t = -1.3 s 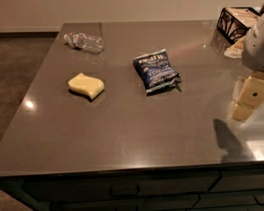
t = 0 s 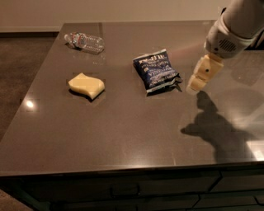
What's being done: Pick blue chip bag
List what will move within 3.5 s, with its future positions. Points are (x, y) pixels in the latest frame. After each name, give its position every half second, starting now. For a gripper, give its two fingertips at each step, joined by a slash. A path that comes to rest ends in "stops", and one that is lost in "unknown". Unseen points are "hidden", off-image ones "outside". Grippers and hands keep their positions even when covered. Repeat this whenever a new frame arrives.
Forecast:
blue chip bag: (156, 71) (156, 71) (156, 71) (156, 71) (156, 70) (157, 68) (157, 68) (159, 60)
robot gripper: (191, 93)/(190, 84) (175, 86)/(176, 78) (165, 84)/(167, 76) (155, 87)/(159, 76) (153, 86)/(158, 76) (156, 81)/(159, 74) (159, 74)/(161, 69) (160, 65)/(162, 61)

